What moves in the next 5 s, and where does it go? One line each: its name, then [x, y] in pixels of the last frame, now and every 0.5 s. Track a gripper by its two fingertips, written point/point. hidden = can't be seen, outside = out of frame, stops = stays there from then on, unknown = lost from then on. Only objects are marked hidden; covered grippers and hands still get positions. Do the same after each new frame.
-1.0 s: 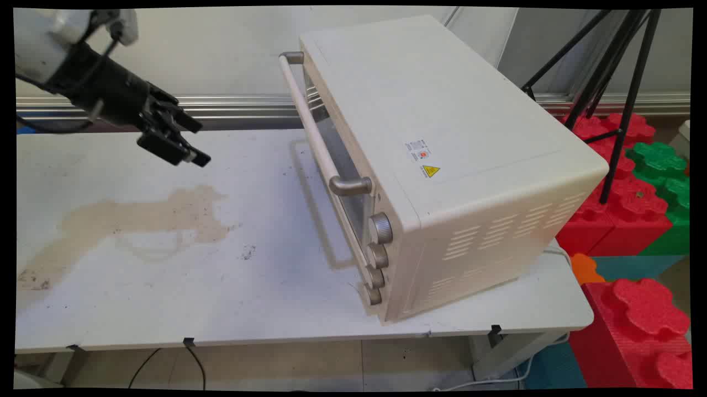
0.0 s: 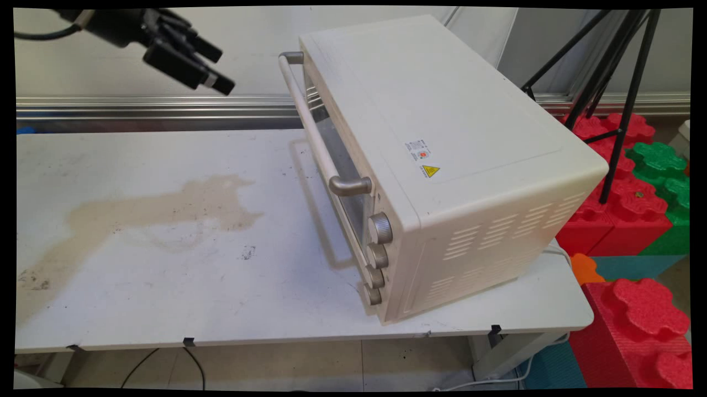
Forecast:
glass oven door with handle: [334, 161] [334, 161] [334, 161] [334, 161] [334, 161] [334, 161] [333, 161] [328, 163] [312, 169] [295, 178] [284, 186]
black robot gripper: [232, 89]/[220, 56] [268, 82]/[254, 51] [284, 86]/[273, 59] [296, 87]/[291, 73] [306, 90]/[302, 83] [317, 99]/[312, 91] [322, 109]/[316, 100] [316, 117]/[311, 108] [288, 135]/[283, 127] [258, 160]/[255, 151] [240, 181]/[237, 171]

